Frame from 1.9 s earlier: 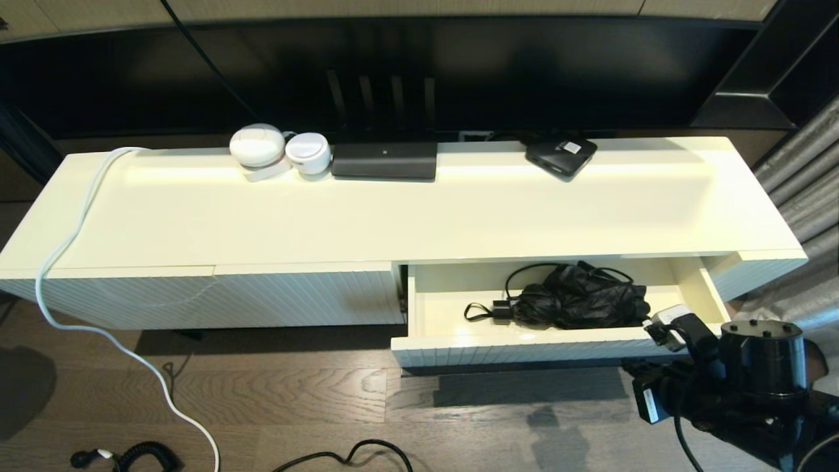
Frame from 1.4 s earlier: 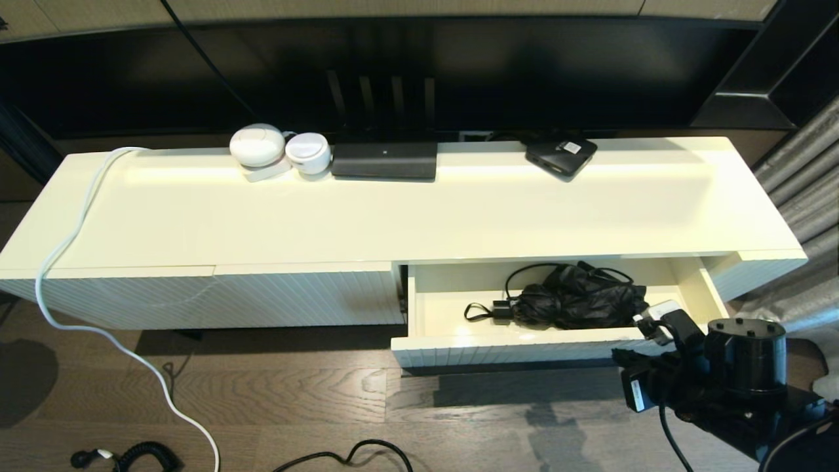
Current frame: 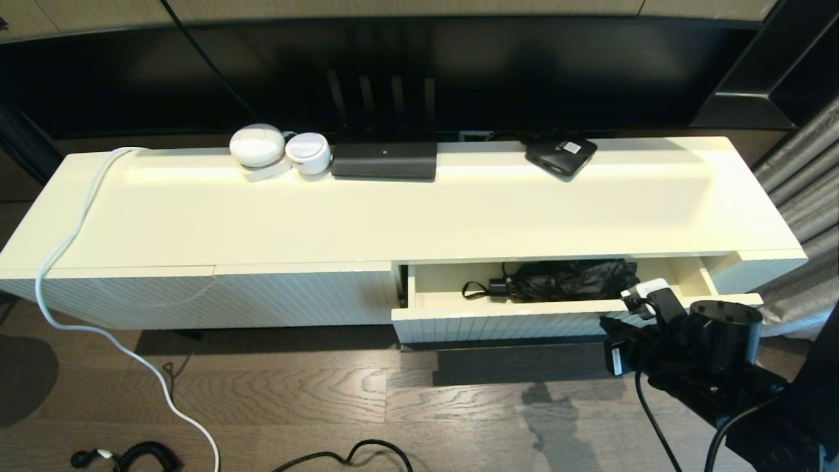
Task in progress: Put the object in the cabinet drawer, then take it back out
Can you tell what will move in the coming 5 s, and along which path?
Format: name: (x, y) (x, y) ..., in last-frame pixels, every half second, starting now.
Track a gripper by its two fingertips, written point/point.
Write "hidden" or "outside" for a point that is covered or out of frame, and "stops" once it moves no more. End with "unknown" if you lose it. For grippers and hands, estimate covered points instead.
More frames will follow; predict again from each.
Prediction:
cream drawer with ribbed front: (564, 304) (561, 298) (559, 293) (558, 290) stops
black folded umbrella: (568, 279) (564, 269) (561, 261) hidden hidden hidden hidden hidden hidden hidden hidden
robot's right gripper: (602, 323)/(603, 323) (593, 309)/(594, 308) (584, 300)/(585, 299) (578, 290)/(579, 290) (573, 283)/(574, 282) (573, 281)/(574, 281) (605, 298)/(606, 298) (647, 352)/(648, 351) (640, 405)/(640, 403) (600, 394)/(600, 393) (566, 381)/(573, 354)

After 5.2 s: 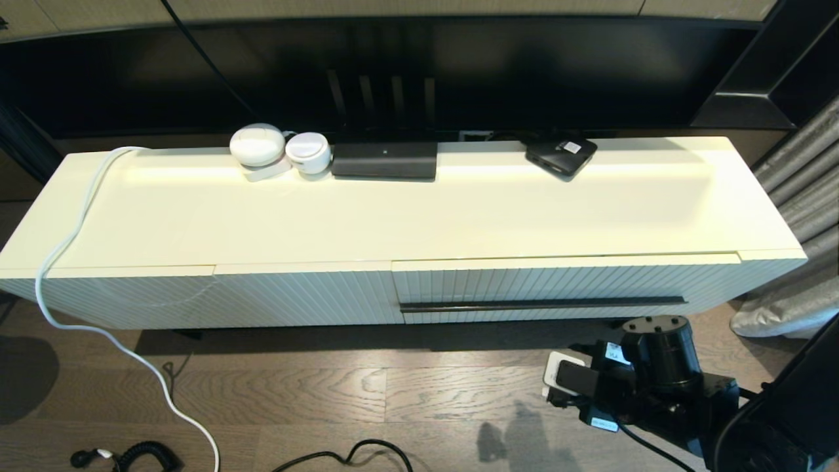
robot's right gripper: (562, 389)/(571, 351) (565, 397)/(565, 341) (561, 396)/(560, 335) (552, 398)/(550, 338) (544, 384)/(544, 327) (541, 374)/(542, 319) (537, 362)/(540, 309) (534, 359)/(538, 307) (531, 354)/(535, 303) stops

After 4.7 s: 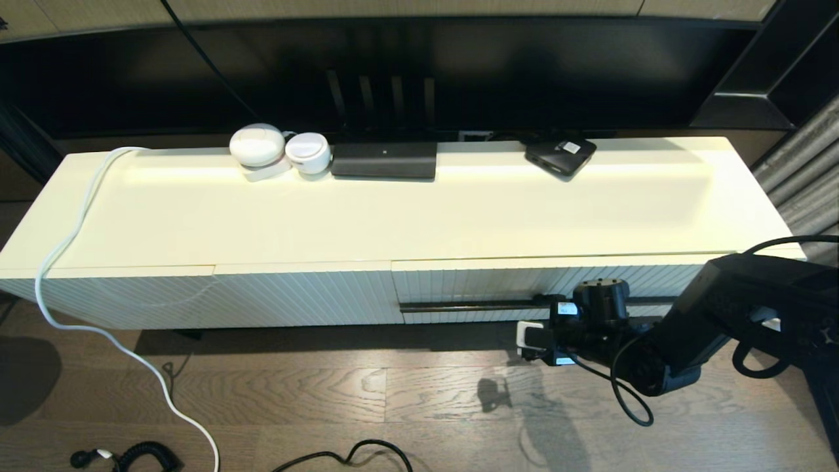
robot's right gripper: (532, 349)/(535, 299) (533, 351)/(535, 301) (534, 358)/(535, 307) (537, 368)/(536, 316) (541, 379)/(538, 325) (545, 393)/(540, 337) (547, 388)/(544, 329) (593, 390)/(589, 349) (653, 378)/(653, 376) (610, 305)/(610, 304) (591, 293)/(591, 291)

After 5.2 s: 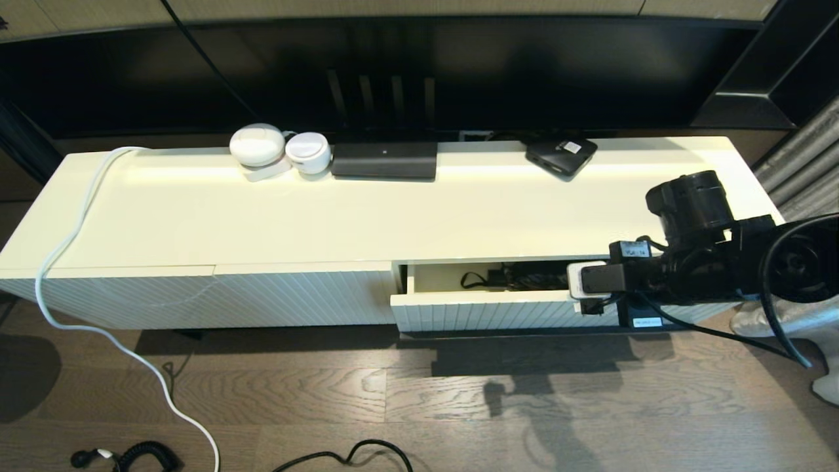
cream drawer with ribbed front: (560, 298) (560, 298) (560, 298) (560, 298) (560, 299) (561, 300) (562, 303) (564, 309) (566, 314) (567, 319) (568, 322)
black folded umbrella: (565, 270) (565, 270) (565, 270) (565, 270) (566, 272) (566, 273) (568, 278) (570, 287) (573, 294) (576, 302) (578, 308)
robot's right gripper: (591, 292)/(591, 290) (589, 284)/(588, 283) (586, 282)/(586, 281) (580, 279)/(580, 278) (575, 276)/(575, 275) (579, 288)/(578, 287) (578, 298)/(578, 296) (579, 309)/(579, 308) (587, 326)/(587, 324) (599, 345)/(599, 343) (605, 359)/(604, 358)

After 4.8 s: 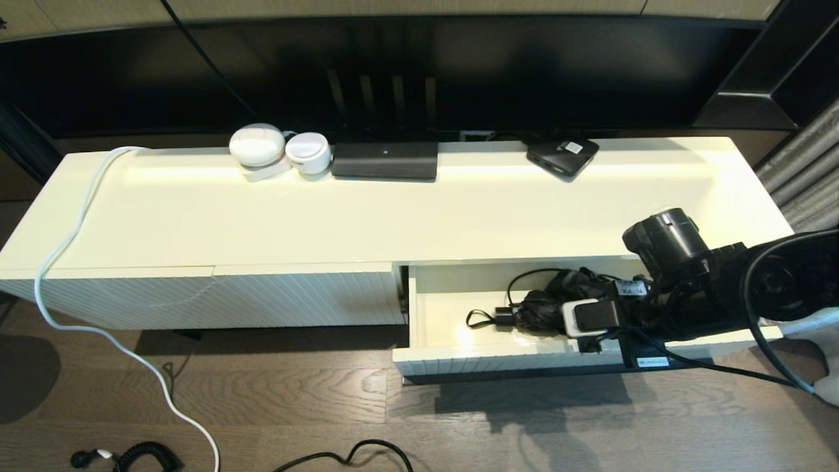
robot's right gripper: (604, 354)/(604, 353) (604, 374)/(603, 372) (602, 392)/(602, 391) (617, 377)/(616, 375) (704, 386)/(704, 384) (681, 350)/(682, 349) (627, 336)/(628, 335) (619, 331)/(620, 331) (613, 339)/(636, 321) (598, 336)/(642, 310) (580, 333)/(631, 309)

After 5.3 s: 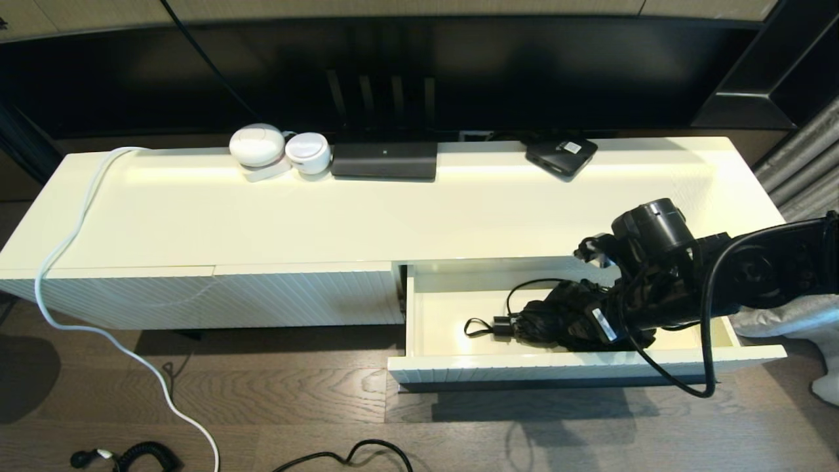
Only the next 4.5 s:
robot's right gripper: (570, 332)/(623, 308) (563, 320)/(615, 297) (560, 304)/(610, 286) (559, 290)/(609, 275) (559, 289)/(609, 275) (573, 287)/(598, 279) (585, 286)/(586, 286) (589, 281)/(591, 281) (594, 284)/(595, 283) (600, 286)/(606, 283)

